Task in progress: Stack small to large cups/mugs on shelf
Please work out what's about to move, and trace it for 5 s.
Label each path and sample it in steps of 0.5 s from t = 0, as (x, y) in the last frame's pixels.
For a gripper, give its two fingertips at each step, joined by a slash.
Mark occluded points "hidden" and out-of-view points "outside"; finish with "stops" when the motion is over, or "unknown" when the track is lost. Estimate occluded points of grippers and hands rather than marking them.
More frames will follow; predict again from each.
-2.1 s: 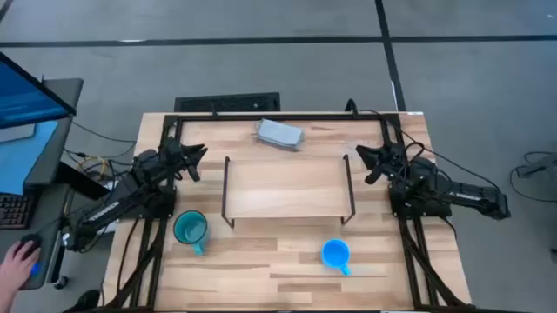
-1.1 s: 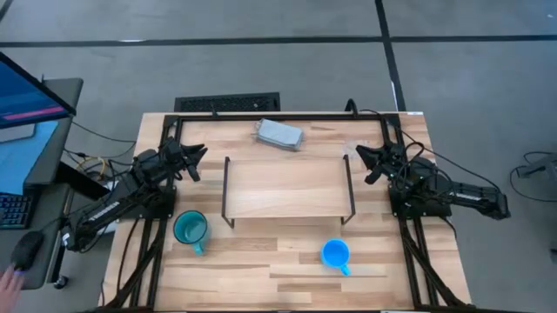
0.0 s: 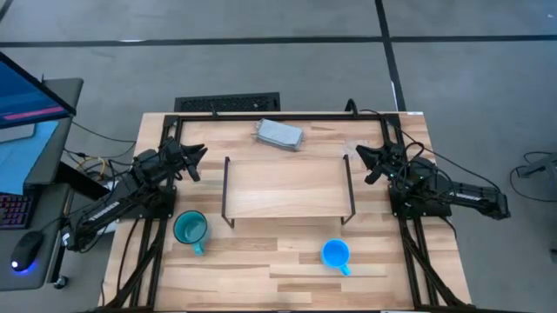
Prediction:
robot's right gripper: (356, 148)/(357, 146) (356, 148)/(357, 146) (356, 148)/(357, 146) (356, 148)/(357, 146) (356, 148)/(357, 146) (357, 147)/(358, 145) (360, 141)/(362, 139) (369, 130)/(371, 128) (360, 140)/(362, 138) (365, 133)/(367, 131) (373, 126)/(375, 125)

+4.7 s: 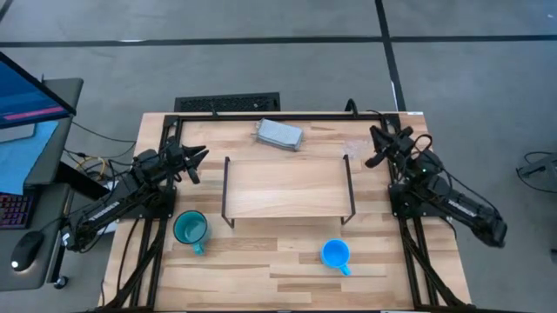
robot's left gripper: (207, 147)/(209, 150) (203, 143)/(206, 146) (203, 143)/(206, 146) (202, 141)/(208, 148) (198, 138)/(203, 146) (191, 141)/(192, 149) (193, 165)/(196, 172) (190, 184)/(193, 192) (185, 200)/(189, 210) (184, 206)/(189, 215) (185, 208)/(190, 218)

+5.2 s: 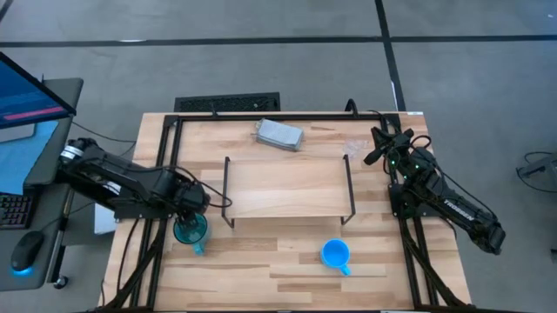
teal mug: (191, 230) (191, 230) (192, 231) (194, 228) (198, 222) (198, 209) (204, 197) (217, 186) (230, 175) (246, 174) (253, 179)
robot's left gripper: (184, 208)/(189, 218) (188, 213)/(192, 222) (188, 217)/(188, 217) (191, 213)/(191, 213) (193, 207)/(194, 207) (189, 196)/(189, 197) (188, 177)/(188, 177) (203, 170)/(203, 170) (225, 153)/(225, 153) (245, 154)/(245, 154) (250, 160)/(250, 160)

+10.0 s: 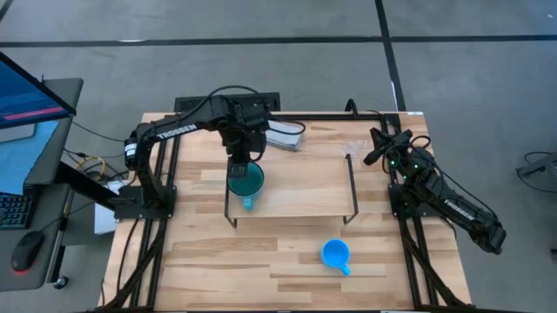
robot's left gripper: (247, 163)/(247, 165) (247, 162)/(247, 167) (247, 160)/(246, 169) (244, 141)/(245, 151) (223, 102)/(226, 112) (217, 113)/(218, 115) (217, 133)/(217, 134) (213, 143)/(214, 144) (216, 156)/(216, 157) stops
robot's right gripper: (370, 130)/(373, 128) (370, 130)/(373, 128) (370, 130)/(373, 128) (370, 130)/(373, 128) (370, 130)/(373, 128) (370, 130)/(372, 128) (368, 131)/(370, 130) (364, 134)/(367, 132) (365, 133)/(367, 131) (371, 127)/(373, 125) (381, 123)/(382, 121)

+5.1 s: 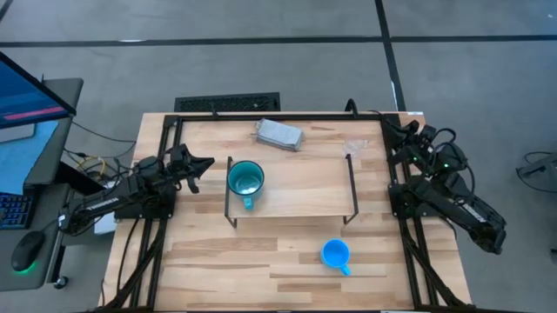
robot's right gripper: (383, 122)/(384, 120) (383, 136)/(383, 133) (390, 134)/(389, 130) (375, 144)/(372, 135) (382, 150)/(378, 136) (374, 151)/(372, 138) (363, 157)/(360, 144) (359, 188)/(356, 176) (351, 228)/(346, 217) (342, 235)/(338, 225) (333, 244)/(328, 235)

